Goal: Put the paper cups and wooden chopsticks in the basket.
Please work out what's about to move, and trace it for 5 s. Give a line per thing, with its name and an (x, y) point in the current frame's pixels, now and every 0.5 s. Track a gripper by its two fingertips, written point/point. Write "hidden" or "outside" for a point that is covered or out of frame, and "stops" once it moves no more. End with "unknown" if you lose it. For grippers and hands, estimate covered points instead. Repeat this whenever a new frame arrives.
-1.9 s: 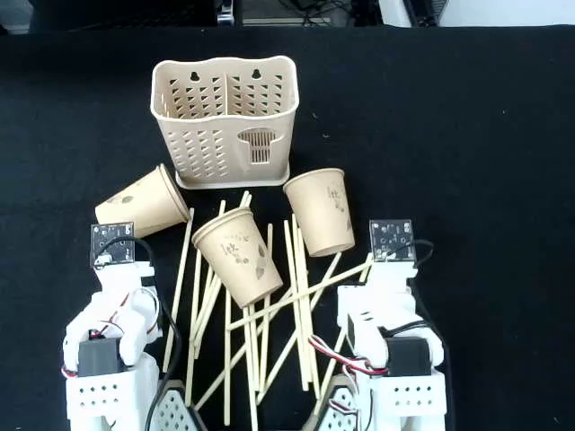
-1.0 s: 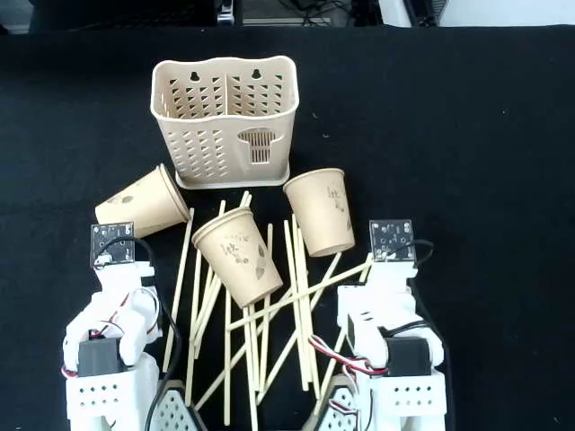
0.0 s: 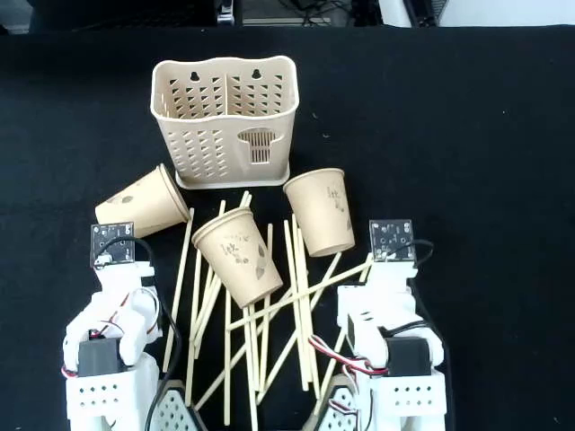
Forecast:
brown paper cup: (321, 211) (321, 211) (321, 211) (321, 211) (321, 211) (321, 211) (321, 216) (325, 235) (331, 244) (336, 253) (339, 258)
wooden chopstick: (301, 295) (301, 295) (301, 295) (301, 295) (301, 295) (301, 295) (301, 296) (299, 302) (300, 304) stops
wooden chopstick: (302, 298) (302, 298) (302, 298) (302, 298) (302, 298) (302, 298) (301, 299) (299, 304) (299, 308) (299, 311) (299, 312)
wooden chopstick: (308, 313) (308, 313) (308, 313) (308, 313) (308, 313) (308, 313) (307, 315) (305, 322) (305, 324) stops
wooden chopstick: (299, 328) (299, 328) (299, 328) (299, 328) (299, 328) (299, 328) (298, 330) (292, 341) stops
right gripper: (374, 292)/(385, 292) (343, 291)/(354, 288) (329, 261)/(340, 258) (323, 221)/(337, 215) (340, 164)/(366, 159) (342, 149)/(373, 148) (324, 161)/(353, 159) (328, 191)/(351, 189) (336, 204)/(355, 201) (344, 217)/(358, 213) (351, 226)/(363, 221)

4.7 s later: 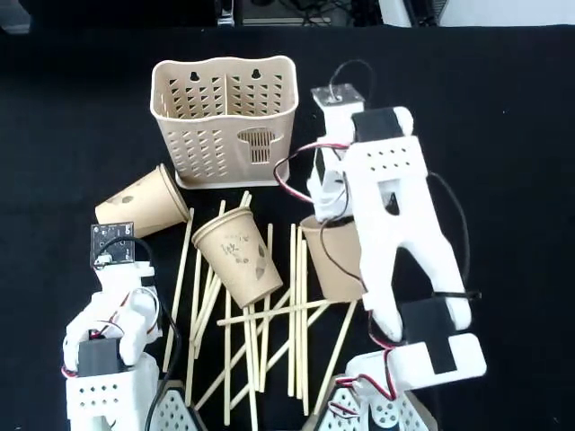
brown paper cup: (338, 257) (340, 258) (342, 260) (344, 261) (342, 261) (352, 252) (379, 230) (406, 208) (411, 204) stops
wooden chopstick: (300, 307) (301, 307) (301, 307) (302, 307) (304, 318) stops
right gripper: (347, 223)/(359, 217) (354, 229)/(365, 223) (361, 235)/(371, 229) (368, 241)/(377, 234) (366, 240)/(375, 233) (377, 229)/(387, 224) (410, 206)/(424, 201) (443, 182)/(460, 179) (384, 189)/(404, 182) (303, 202)/(326, 193) (238, 216)/(263, 204)

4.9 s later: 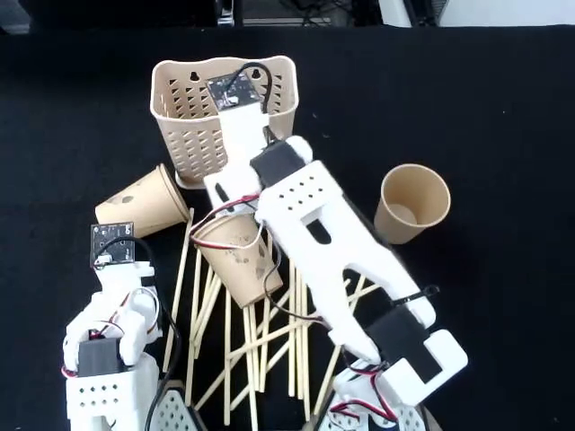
brown paper cup: (238, 256) (242, 265) (246, 274) (250, 279) (251, 279) (251, 279) (257, 287) (269, 298) (273, 296) (282, 301) (291, 307)
wooden chopstick: (305, 321) (305, 322) (305, 324) (303, 325) (303, 325) (303, 325) (309, 326) (321, 330) (328, 335) (335, 332) (342, 326)
wooden chopstick: (292, 310) (292, 310) (292, 310) (292, 310) (292, 310) (292, 310) (295, 310) (299, 311) (301, 311) (316, 314) (333, 317)
wooden chopstick: (299, 312) (299, 312) (299, 312) (299, 312) (299, 312) (299, 312) (301, 312) (305, 312) (307, 312) (320, 316) (337, 321)
wooden chopstick: (305, 332) (305, 332) (305, 332) (305, 332) (305, 332) (305, 332) (307, 333) (312, 333) (314, 333) (326, 335) (341, 338)
wooden chopstick: (266, 308) (269, 312) (272, 315) (279, 319) (279, 319) (279, 319) (284, 319) (292, 321) (294, 321) (308, 323) (325, 324)
wooden chopstick: (343, 334) (343, 334) (343, 334) (343, 334) (343, 334) (343, 334) (343, 334) (343, 334) (343, 334) (347, 340) (351, 348)
right gripper: (238, 213)/(263, 201) (237, 227)/(262, 214) (235, 241)/(261, 227) (249, 232)/(268, 215) (256, 258)/(267, 232) (258, 266)/(266, 240) (255, 272)/(263, 248) (257, 269)/(265, 249) (260, 260)/(270, 244) (270, 266)/(278, 252) (281, 276)/(286, 263)

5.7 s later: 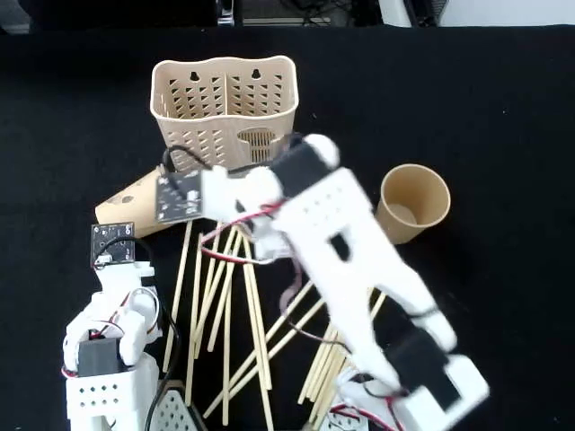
brown paper cup: hidden (395, 131) (434, 156) (429, 164) (418, 180) (414, 197) stops
left gripper: (133, 301)/(146, 301) (133, 301)/(146, 301) (133, 301)/(146, 301) (133, 301)/(146, 301) (133, 301)/(146, 301) (133, 301)/(146, 301) (134, 301)/(146, 301) (107, 294)/(118, 292) (74, 286)/(83, 280) stops
right gripper: (304, 229)/(308, 218) (409, 153)/(417, 144) (440, 168)/(448, 160) (436, 173)/(444, 165) (426, 184)/(441, 171) (420, 193)/(444, 172) (422, 168)/(450, 149) (330, 187)/(358, 165) (214, 219)/(241, 191) (175, 216)/(197, 190) (162, 211)/(177, 190)

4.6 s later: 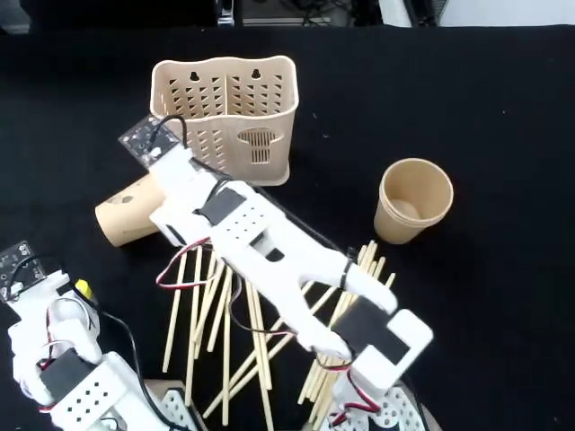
brown paper cup: (144, 207) (140, 202) (134, 193) (140, 179) (282, 143) (398, 149) (442, 162) (429, 172) (419, 186) stops
right gripper: (167, 215)/(189, 189) (160, 210)/(175, 190) (152, 202)/(161, 188) (160, 190)/(170, 178) (301, 160)/(313, 151) (408, 162)/(418, 153) (449, 168)/(457, 157) (436, 176)/(447, 159) (424, 180)/(442, 156) (417, 199)/(439, 176) (410, 205)/(431, 182)

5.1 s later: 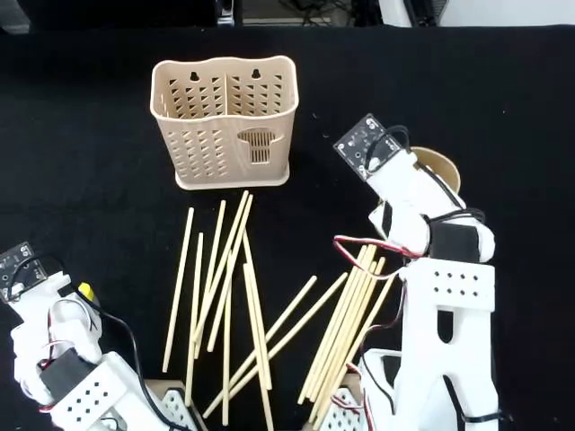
right gripper: (409, 205)/(429, 182) (405, 199)/(427, 178) (414, 187)/(441, 171) (431, 166)/(456, 156) (434, 156)/(458, 148) (427, 156)/(452, 151) (421, 157)/(448, 153) (421, 159)/(448, 156) (410, 167)/(438, 168) (396, 199)/(420, 197) (378, 268)/(395, 250)

